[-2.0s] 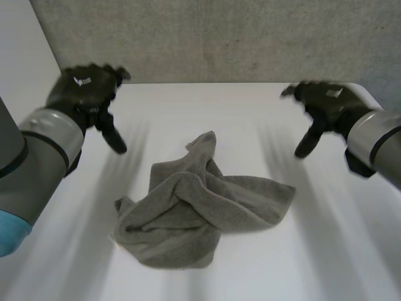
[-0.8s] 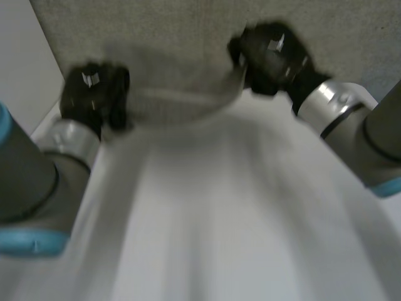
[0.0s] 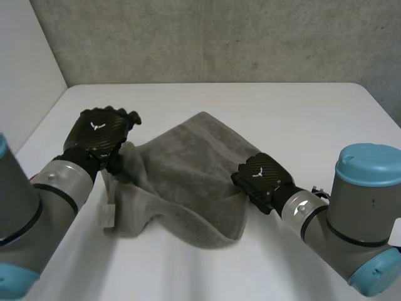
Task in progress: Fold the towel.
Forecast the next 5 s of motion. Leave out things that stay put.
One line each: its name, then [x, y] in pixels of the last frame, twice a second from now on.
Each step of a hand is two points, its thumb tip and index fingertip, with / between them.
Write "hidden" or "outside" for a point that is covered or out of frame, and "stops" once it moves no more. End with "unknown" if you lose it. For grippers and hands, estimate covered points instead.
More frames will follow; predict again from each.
gray towel: [185, 183] [185, 183] [184, 182] [187, 179] [185, 180] [185, 180] [181, 164] [189, 82] [197, 170] [191, 60] [186, 140]
left robot hand: [126, 180]/[138, 122] [122, 210]/[138, 184] [120, 212]/[136, 182] [93, 183]/[104, 153] [84, 187]/[96, 158] [83, 183]/[94, 157] [70, 159]/[79, 133] [7, 54]/[12, 29] [90, 141]/[97, 118] [90, 74]/[90, 47] [109, 167]/[116, 140]
right robot hand: [256, 203]/[236, 182] [259, 202]/[239, 182] [266, 200]/[247, 179] [298, 189]/[279, 150] [287, 198]/[271, 169] [279, 191]/[266, 161] [296, 156]/[287, 142] [391, 28]/[376, 9] [317, 114]/[300, 99] [318, 60]/[304, 35] [290, 160]/[275, 139]

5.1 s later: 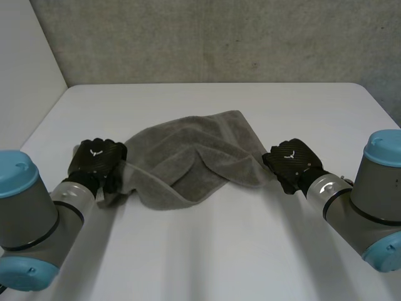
gray towel: [185, 161] [177, 135] [185, 143] [197, 155] [182, 97] [199, 138] [210, 161] [212, 156] [210, 157] [207, 159] [207, 159]
left robot hand: [113, 191]/[122, 164] [67, 124]/[76, 91] [56, 105]/[65, 73] [82, 128]/[90, 104] [80, 105]/[85, 82] [67, 155]/[76, 126] [71, 175]/[82, 146] [102, 151]/[109, 130] [113, 150]/[120, 116] [109, 167]/[115, 111] [100, 173]/[104, 117]
right robot hand: [283, 186]/[268, 166] [335, 115]/[320, 93] [352, 94]/[335, 72] [325, 120]/[305, 102] [306, 108]/[288, 88] [349, 139]/[330, 117] [361, 149]/[343, 128] [325, 129]/[311, 111] [315, 138]/[298, 103] [321, 165]/[302, 118] [326, 178]/[309, 140]

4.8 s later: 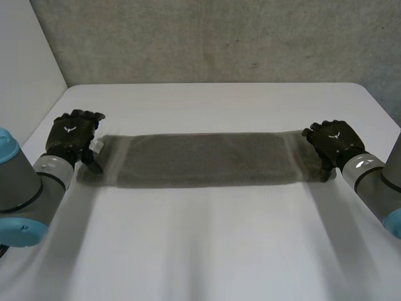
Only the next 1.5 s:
right robot hand: [323, 179]/[305, 134] [329, 176]/[316, 150] [331, 177]/[320, 161] [328, 180]/[316, 163]

